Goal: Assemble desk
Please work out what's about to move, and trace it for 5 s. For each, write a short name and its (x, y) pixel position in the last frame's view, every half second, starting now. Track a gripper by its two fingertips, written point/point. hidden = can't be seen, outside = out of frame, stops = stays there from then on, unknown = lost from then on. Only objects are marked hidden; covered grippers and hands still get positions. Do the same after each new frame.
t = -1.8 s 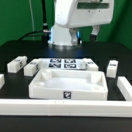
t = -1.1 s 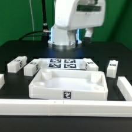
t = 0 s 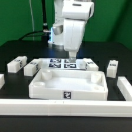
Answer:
white square tabletop: (69, 85) (69, 85) (69, 85) (67, 86) (66, 87) (72, 88) (80, 90) (85, 90) stops
gripper: (73, 60)/(76, 53) (68, 76)/(71, 68) (66, 81)/(69, 73) (67, 79)/(68, 75) (68, 77)/(68, 76) (69, 78)/(69, 77) (79, 81)/(79, 80) (81, 81)/(81, 80) (79, 81)/(81, 74) (90, 70)/(96, 64) (93, 70)/(101, 64)

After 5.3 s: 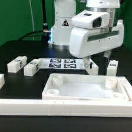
gripper: (90, 68)/(104, 63) (92, 66)/(112, 64) (93, 65)/(114, 65) (94, 65)/(116, 66) (95, 65)/(116, 65) (100, 65)/(121, 64) (98, 65)/(119, 65) (103, 69)/(123, 69) (103, 72)/(123, 72) (109, 73)/(117, 73) (109, 67)/(118, 66)

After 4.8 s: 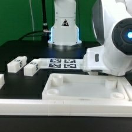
white table leg: hidden (111, 54) (109, 51) (109, 52) (111, 54) (113, 54) (115, 54) (119, 55) (122, 56) (123, 56) (123, 58)
gripper: (109, 72)/(118, 71) (108, 57)/(118, 56) (107, 57)/(116, 55) (107, 50)/(117, 48) (107, 47)/(118, 45) (109, 36)/(121, 35) (110, 33)/(122, 32) (112, 34)/(125, 32) (119, 34)/(131, 33) (120, 35)/(131, 34) (121, 33)/outside

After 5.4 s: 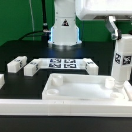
white table leg: (122, 60) (121, 66) (120, 70) (120, 73) (120, 75) stops
gripper: (120, 39)/(131, 39) (118, 47)/(130, 46) (117, 49)/(129, 49) (117, 53)/(128, 52) (117, 55)/(128, 55) (118, 55)/(129, 55) (112, 55)/outside (111, 45)/outside (111, 45)/outside (114, 51)/outside (113, 54)/outside

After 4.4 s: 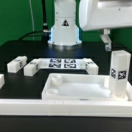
white square tabletop: (84, 90) (84, 90) (84, 90) (84, 90) (85, 91) (86, 91) (87, 90) (87, 91) stops
white table leg: (119, 75) (120, 75) (120, 75) (121, 75) (121, 75) (122, 75) (121, 75) (123, 75) stops
gripper: (113, 50)/outside (114, 54)/outside (111, 57)/outside (113, 60)/outside (117, 59)/(128, 57) (117, 58)/(129, 57) (117, 58)/(130, 59) (122, 57)/(131, 60) (117, 56)/outside (113, 56)/outside (111, 59)/outside

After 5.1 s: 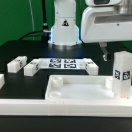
gripper: (111, 60)/outside (113, 62)/outside (119, 60)/(129, 58) (118, 60)/(130, 59) (118, 60)/(131, 60) (119, 59)/(131, 61) (115, 59)/outside (111, 60)/outside (112, 62)/outside (115, 64)/outside (118, 64)/outside

